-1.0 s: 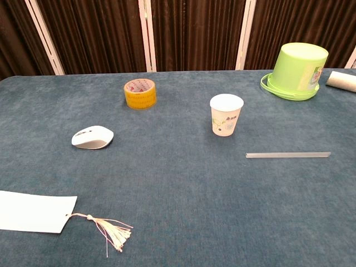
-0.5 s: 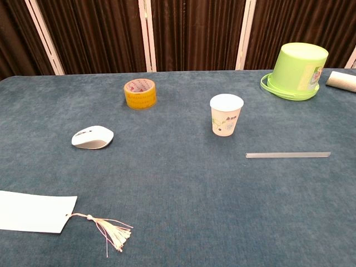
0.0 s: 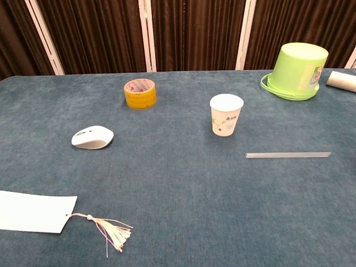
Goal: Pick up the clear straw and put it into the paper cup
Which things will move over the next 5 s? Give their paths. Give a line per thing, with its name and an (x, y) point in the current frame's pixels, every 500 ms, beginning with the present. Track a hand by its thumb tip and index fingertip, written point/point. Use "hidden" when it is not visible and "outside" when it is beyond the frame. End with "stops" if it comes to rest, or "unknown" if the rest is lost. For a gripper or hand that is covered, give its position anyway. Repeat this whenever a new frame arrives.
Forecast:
clear straw: (288, 155) (288, 155) (288, 155) (288, 155) (288, 155) (288, 155) (288, 156) (284, 154) (277, 112) (267, 61) (251, 53)
right robot hand: outside (353, 139)/(347, 114) (313, 147)/(311, 129) (300, 154)/(299, 137) (286, 157)/(288, 144) (283, 159)/(285, 149) (282, 160)/(284, 153) (279, 156)/(280, 150) (274, 114)/(276, 108) (266, 61)/(269, 59) (250, 54)/(253, 52)

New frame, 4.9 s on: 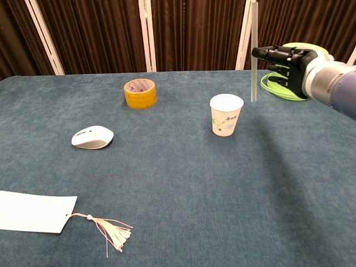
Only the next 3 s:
clear straw: (254, 52) (236, 57) (232, 60) (232, 70) (230, 85) (229, 93) (229, 93)
right robot hand: (253, 53)/(256, 51) (235, 57)/(239, 55) (230, 59)/(234, 58) (232, 65)/(235, 63) (239, 64)/(241, 60) (275, 87)/(274, 66) (323, 122)/(318, 76)

